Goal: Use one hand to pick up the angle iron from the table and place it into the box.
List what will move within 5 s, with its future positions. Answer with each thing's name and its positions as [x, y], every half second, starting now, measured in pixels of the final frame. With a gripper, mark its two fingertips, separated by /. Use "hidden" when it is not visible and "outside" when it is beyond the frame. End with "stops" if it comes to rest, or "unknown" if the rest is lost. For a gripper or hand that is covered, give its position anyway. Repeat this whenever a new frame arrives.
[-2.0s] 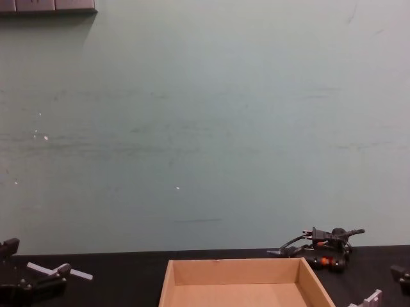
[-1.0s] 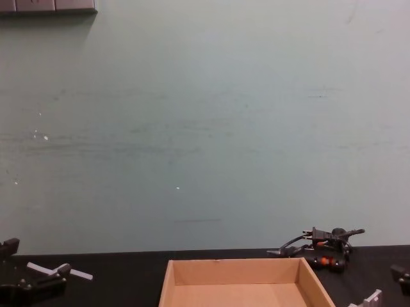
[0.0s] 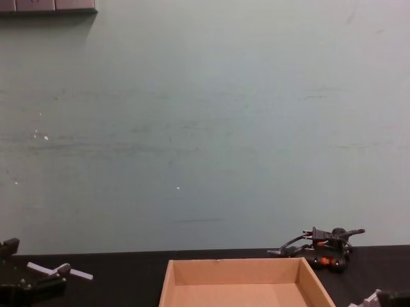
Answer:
silver metal angle bracket: [368, 305] [368, 305] [368, 305] [368, 305] [368, 305] [365, 299] [351, 277] [302, 239] [244, 255] [233, 277] [233, 288]
robot's right gripper: [384, 304]/outside outside/[400, 295] outside/[385, 288] outside/[381, 288] outside/[378, 291] outside/[375, 295] [356, 267]/[369, 255] [297, 230]/[309, 218] [238, 249]/[251, 236] [228, 276]/[241, 263] [225, 284]/[242, 268]

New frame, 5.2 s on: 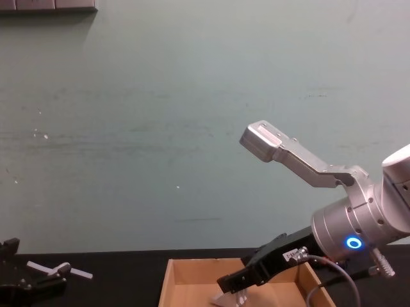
robot's right gripper: [223, 286]/[244, 265] [245, 284]/[276, 254] [309, 282]/[342, 252] outside outside outside outside outside outside outside [361, 257]/[378, 244]

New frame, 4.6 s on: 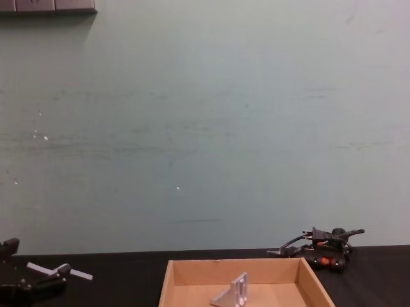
silver metal angle bracket: hidden hidden [296, 256] [295, 274] [293, 293] [293, 300] stops
robot's right gripper: outside [344, 251]/[361, 239] [282, 254]/[299, 243] [266, 263]/[282, 253] [260, 267]/[289, 249] [257, 270]/[293, 248] [313, 303]/[349, 273] outside outside outside outside

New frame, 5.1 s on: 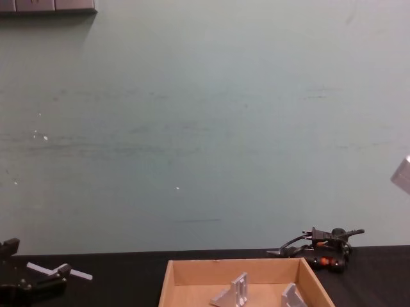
silver metal angle bracket: hidden hidden hidden hidden hidden [274, 266] [264, 280] [270, 304] stops
robot's right gripper: outside outside outside outside/[370, 303] [299, 248]/[316, 238] [252, 259]/[269, 249] [250, 273]/[267, 263] [244, 274]/[271, 258] [242, 276]/[280, 254] [281, 229]/[324, 210] [316, 218]/[368, 202]

